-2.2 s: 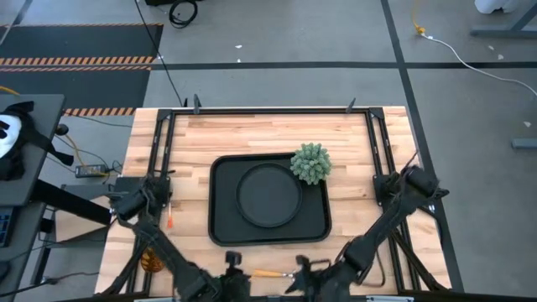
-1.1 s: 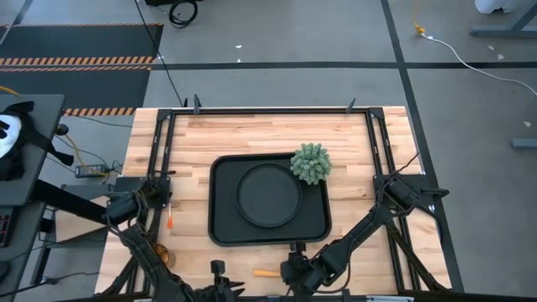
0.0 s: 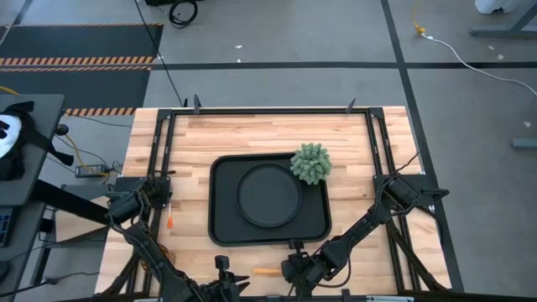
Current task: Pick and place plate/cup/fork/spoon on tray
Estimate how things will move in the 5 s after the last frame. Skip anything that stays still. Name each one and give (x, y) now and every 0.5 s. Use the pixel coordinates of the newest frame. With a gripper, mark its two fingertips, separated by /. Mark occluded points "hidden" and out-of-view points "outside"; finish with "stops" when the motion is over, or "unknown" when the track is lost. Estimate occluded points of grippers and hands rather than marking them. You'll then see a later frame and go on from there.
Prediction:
spoon with yellow-orange handle: (282, 272) (282, 273) (309, 245) (322, 221) (303, 219) (288, 223) (288, 223) (286, 223) (271, 218) (257, 213) (218, 195)
robot's left gripper: (249, 277)/(250, 283) (249, 277)/(250, 283) (251, 274)/(252, 279) (257, 265)/(258, 270) (252, 251)/(253, 256) (260, 230)/(264, 240) (276, 225)/(282, 242) (277, 228)/(279, 237) (275, 236)/(276, 239) (248, 215)/(251, 219) (212, 203)/(216, 204)
robot's right gripper: (286, 275)/(285, 269) (287, 276)/(287, 273) (310, 250)/(309, 247) (327, 218)/(324, 216) (309, 215)/(307, 214) (291, 224)/(289, 222) (291, 224)/(289, 222) (291, 227)/(290, 224) (293, 234)/(291, 229) (297, 237)/(292, 220) (312, 258)/(309, 244)

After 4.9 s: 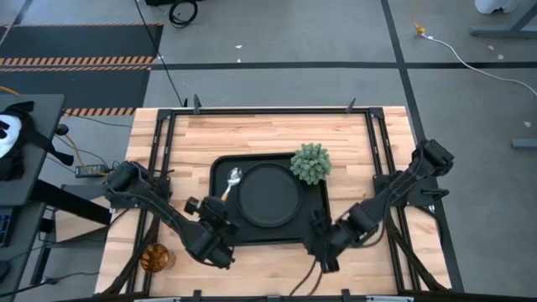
spoon with yellow-orange handle: (225, 195) (220, 200) (224, 202) (228, 202) (229, 203) (228, 202) (227, 201) (228, 201) (228, 201) (228, 201) (233, 203)
robot's left gripper: (220, 201)/(223, 203) (216, 210)/(220, 211) (220, 204)/(224, 205) (227, 207)/(231, 208) (225, 207)/(233, 210) (215, 198)/(224, 203) (220, 202)/(227, 205) (218, 201)/(225, 205) (220, 203)/(227, 206) (215, 198)/(222, 201) (220, 202)/(227, 205)
robot's right gripper: (309, 254)/(306, 239) (317, 269)/(314, 254) (323, 280)/(319, 265) (328, 285)/(324, 270) (328, 285)/(324, 271) (332, 288)/(328, 274) (334, 288)/(329, 274) (334, 289)/(330, 275) (335, 289)/(330, 275) (334, 288)/(330, 274) (330, 285)/(326, 272)

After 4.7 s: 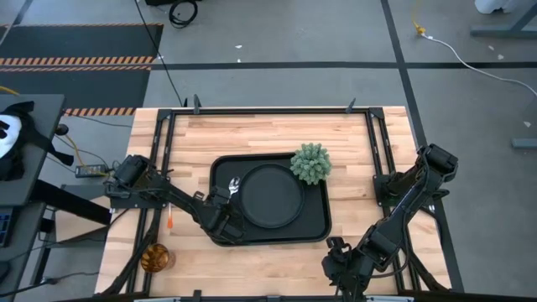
spoon with yellow-orange handle: (228, 201) (237, 204) stops
robot's left gripper: (217, 199)/(224, 203) (226, 205)/(232, 208) (227, 208)/(234, 212) (229, 217)/(235, 222) (234, 208)/(240, 213) (217, 192)/(227, 199) (216, 173)/(228, 183) (187, 184)/(201, 191) (177, 187)/(191, 191) (182, 197)/(185, 197) (172, 215)/(173, 215)
robot's right gripper: (331, 286)/(327, 272) (330, 286)/(326, 272) (330, 286)/(326, 272) (330, 286)/(325, 272) (331, 287)/(327, 273) (338, 292)/(334, 278) (338, 292)/(333, 278) (334, 290)/(330, 275) (333, 290)/(330, 276) (325, 286)/(323, 272) (321, 283)/(318, 269)

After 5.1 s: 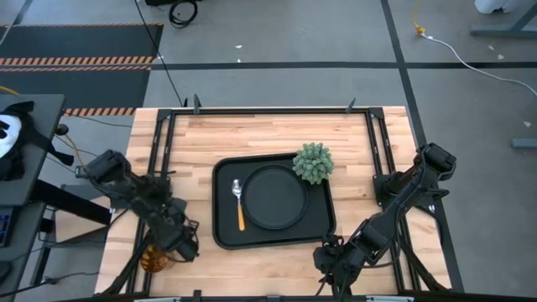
robot's left gripper: (170, 216)/(172, 217) (172, 219)/(176, 220) (154, 217)/(167, 220) (150, 216)/(160, 219) (166, 217)/(179, 220) (157, 215)/(169, 217) (162, 215)/(174, 217) (168, 217)/(174, 218) (187, 237)/(187, 237) (190, 236)/(195, 239) (198, 242)/(203, 246)
robot's right gripper: (321, 283)/(318, 269) (318, 280)/(316, 266) (318, 279)/(314, 266) (319, 264)/(316, 252) (316, 217)/(315, 206) (321, 211)/(319, 201) (321, 209)/(320, 199) (324, 212)/(323, 202) (327, 220)/(327, 210) (327, 225)/(327, 215) (325, 234)/(324, 224)

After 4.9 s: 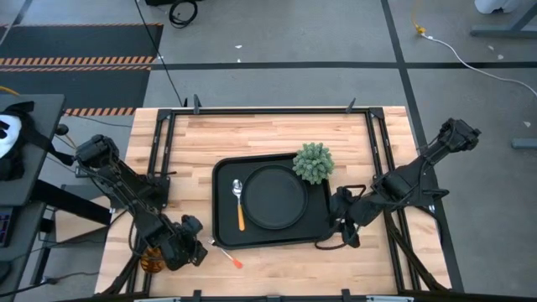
small fork with orange handle: (226, 253) (231, 256) (245, 266) (248, 268) (248, 268) (248, 268) (248, 268) (249, 270) (254, 281) (255, 268) (240, 223)
robot's left gripper: (199, 247)/(204, 252) (200, 236)/(207, 240) (207, 242)/(214, 247) (214, 251)/(219, 256) (221, 256)/(226, 261) (228, 253)/(233, 259) (228, 257)/(232, 261) (231, 254)/(232, 255) (236, 273)/(236, 273) (240, 249)/(240, 250) (220, 203)/(221, 203)
robot's right gripper: (326, 231)/(326, 222) (327, 240)/(324, 230) (327, 240)/(324, 230) (327, 241)/(325, 231) (328, 241)/(325, 231) (328, 241)/(325, 231) (329, 243)/(326, 232) (330, 244)/(327, 234) (333, 248)/(330, 237) (332, 247)/(330, 237) (328, 242)/(326, 232)

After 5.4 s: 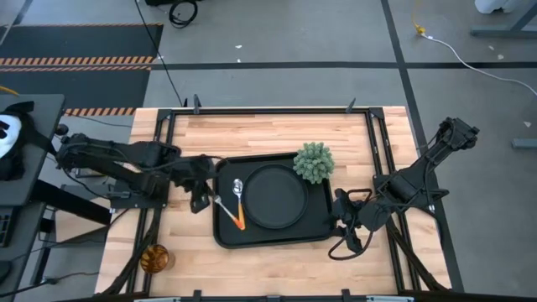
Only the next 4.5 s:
small fork with orange handle: (228, 212) (227, 206) (230, 202) (232, 203) (225, 206) (229, 205) (229, 201) (227, 204) (223, 209) (221, 203)
robot's left gripper: (213, 194)/(213, 194) (220, 184)/(220, 185) (227, 184)/(227, 184) (232, 177)/(232, 178) (224, 182)/(224, 183) (229, 180)/(228, 181) (227, 176)/(227, 177) (227, 178)/(227, 179) (221, 187)/(220, 187) (225, 179)/(225, 181)
robot's right gripper: (324, 235)/(322, 224) (319, 227)/(318, 216) (320, 226)/(319, 215) (323, 225)/(321, 214) (320, 216)/(318, 205) (322, 220)/(320, 210) (331, 227)/(328, 217) stops

